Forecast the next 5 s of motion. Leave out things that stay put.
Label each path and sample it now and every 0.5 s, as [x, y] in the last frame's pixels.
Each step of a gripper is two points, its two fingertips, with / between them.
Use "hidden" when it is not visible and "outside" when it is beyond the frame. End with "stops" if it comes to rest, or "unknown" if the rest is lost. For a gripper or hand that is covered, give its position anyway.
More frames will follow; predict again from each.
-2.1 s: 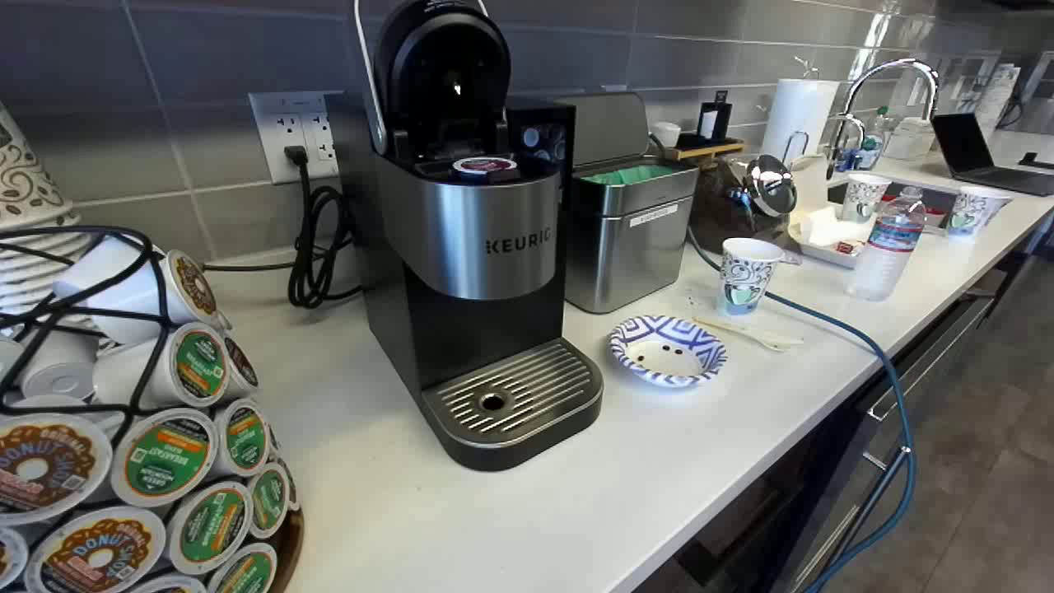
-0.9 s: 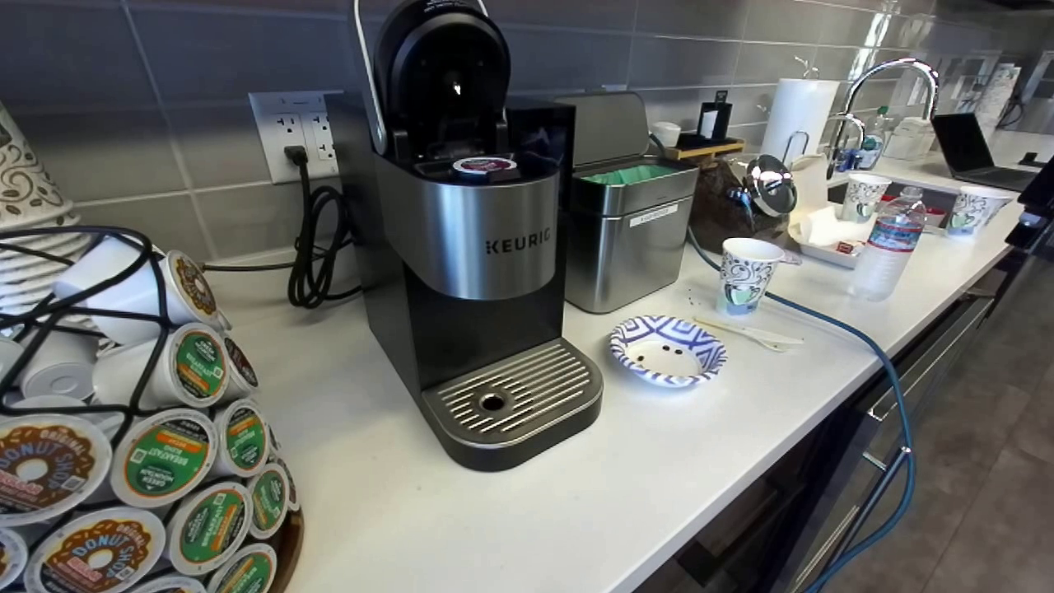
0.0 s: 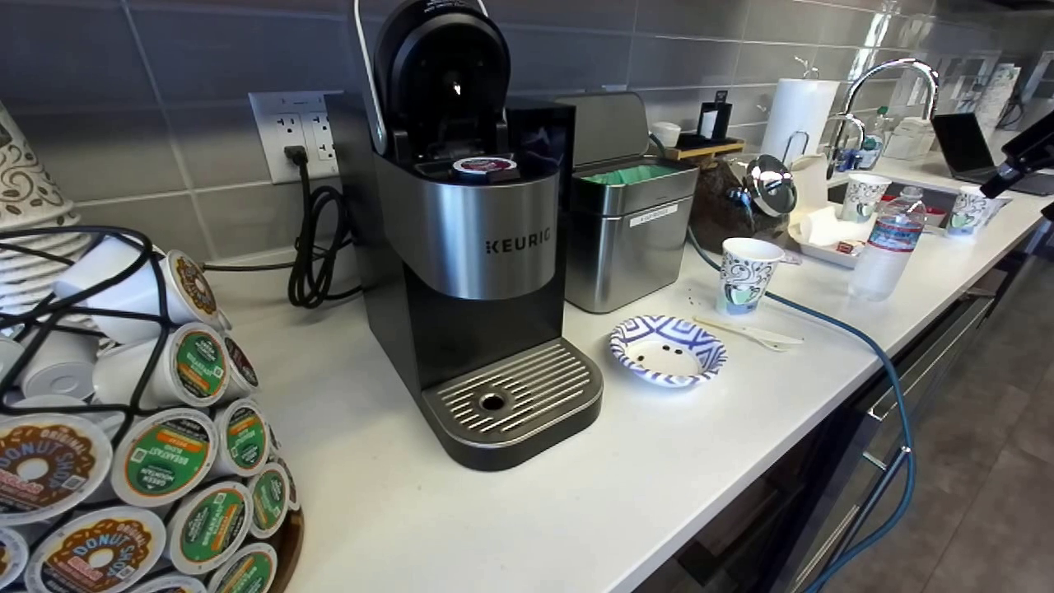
gripper: [1044, 216]/[987, 197] [1021, 193]/[972, 165] [1007, 190]/[959, 168] [1006, 190]/[959, 168] [1001, 170]/[953, 151] [989, 158]/[937, 158] [990, 176]/[936, 186] [988, 176]/[934, 185] [988, 176]/[934, 185] [985, 175]/[932, 184] [967, 173]/[923, 188]

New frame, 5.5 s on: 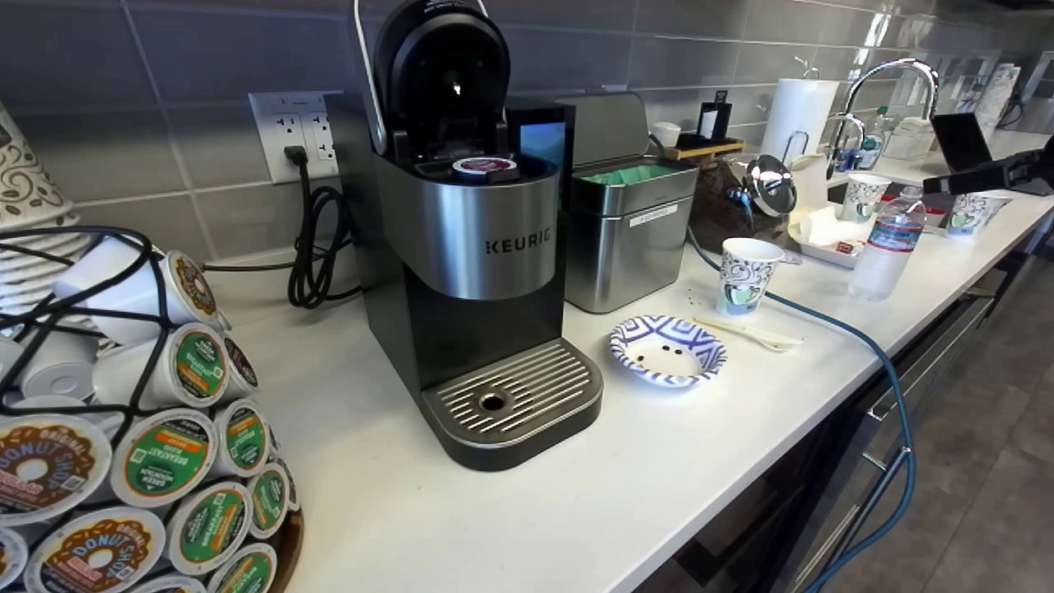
gripper: [966, 172]/[924, 187] [964, 171]/[922, 186] [948, 153]/[915, 165] [935, 188]/[914, 193] [930, 186]/[908, 191] [942, 193]/[918, 201] [944, 186]/[912, 193] [928, 183]/[901, 194] [909, 192]/[886, 205] [886, 183]/[870, 197] [895, 152]/[878, 164]

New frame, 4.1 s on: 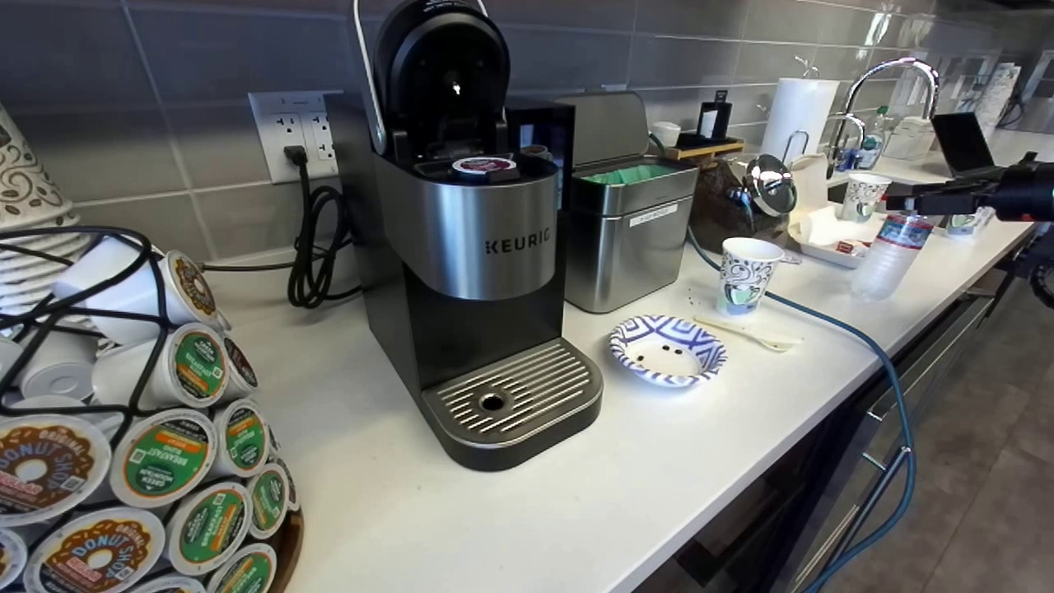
gripper: [909, 193]/[886, 205] [879, 175]/[865, 189] [909, 152]/[889, 163] [924, 179]/[898, 188] [919, 202]/[888, 208] [921, 195]/[889, 200] [916, 183]/[889, 186] [923, 191]/[895, 195] [942, 190]/[911, 195] [926, 191]/[896, 199] [921, 191]/[894, 198]

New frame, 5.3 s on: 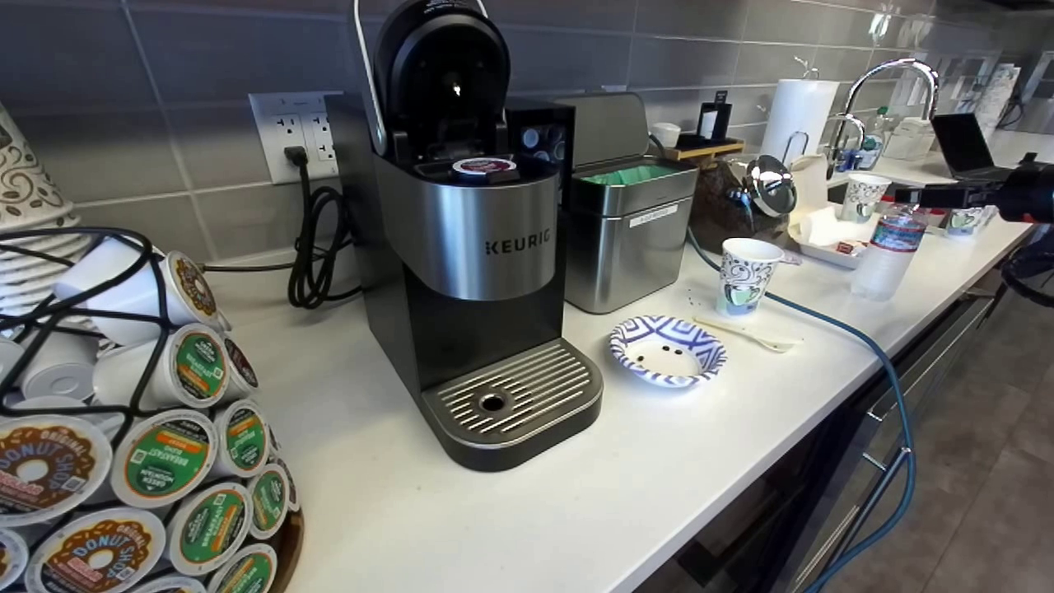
clear plastic water bottle: [891, 245] [891, 245] [887, 238] [858, 220] [833, 235] [828, 243] [827, 241] [819, 236] [814, 222] [812, 211] [810, 212]
gripper: [921, 190]/[895, 196] [908, 192]/[895, 195] [903, 186]/[892, 189] [874, 159]/[864, 164] [840, 175]/[831, 181] [835, 185]/[826, 193] [839, 184]/[830, 188] [837, 177]/[828, 178] [831, 169]/[822, 171] [830, 144]/[820, 149] [825, 147]/[815, 153]

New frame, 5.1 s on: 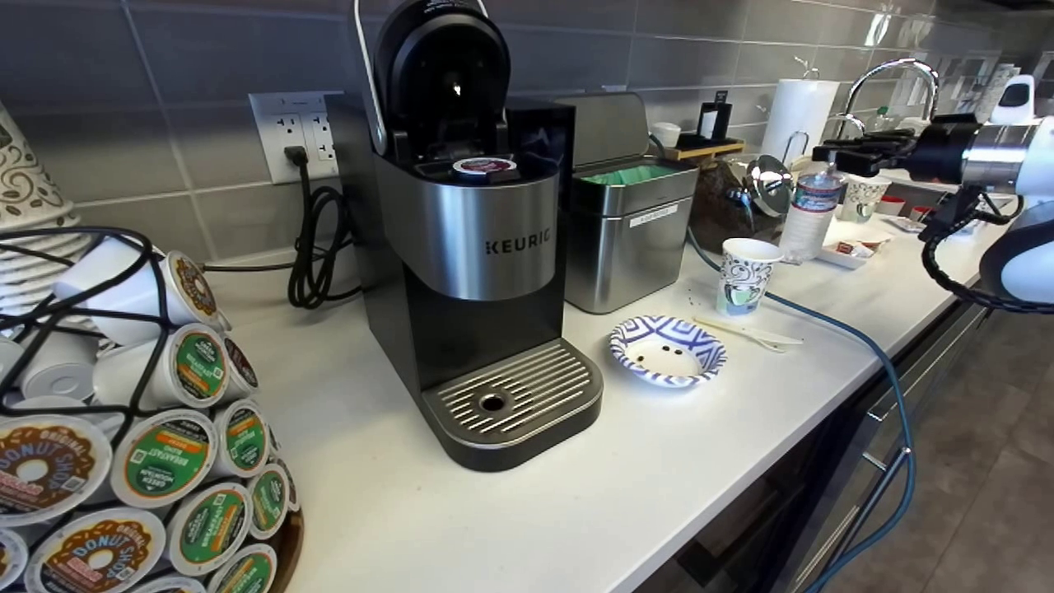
clear plastic water bottle: [810, 212] [802, 195] [804, 195] [803, 195] [797, 190] [800, 195] [802, 199] [801, 197] stops
gripper: [821, 147]/[812, 154] [808, 125]/[799, 137] [810, 136]/[803, 151] [806, 140]/[799, 156] [790, 134]/[782, 152] [796, 153]/[790, 172] [790, 180]/[786, 200] [789, 184]/[786, 204] [781, 187]/[780, 207] stops

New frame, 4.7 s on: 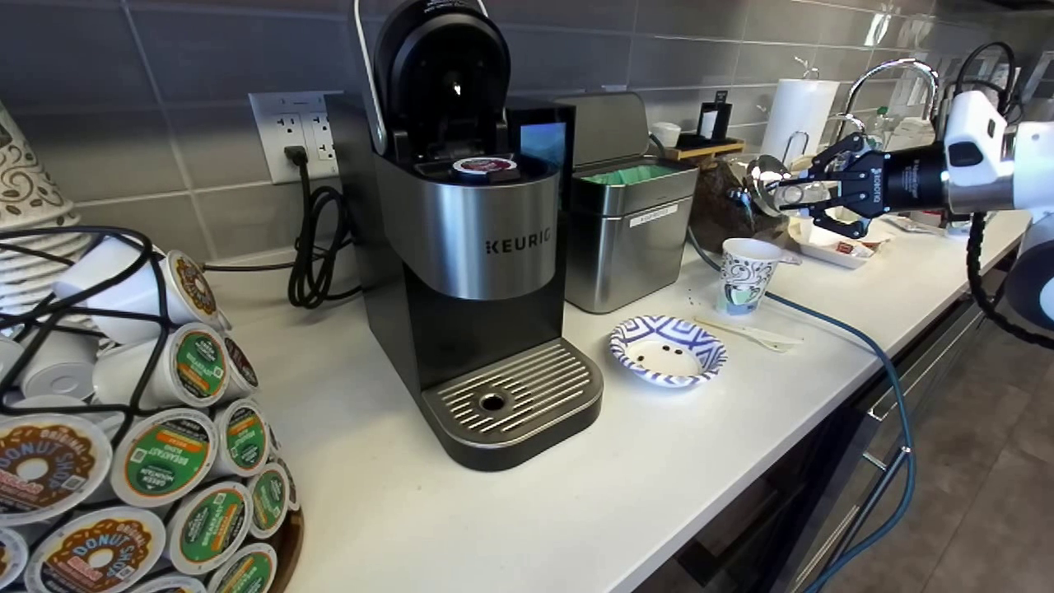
clear plastic water bottle: [799, 191] [795, 194] [776, 194] [756, 193] [758, 195] [770, 195] [782, 196] [789, 195] stops
gripper: [779, 187]/[780, 207] [776, 191]/[777, 212] [754, 187]/[755, 207] [727, 187]/[727, 207] [728, 190]/[729, 210] [729, 194]/[730, 213] [749, 198]/[748, 217] [768, 195]/[767, 214] stops

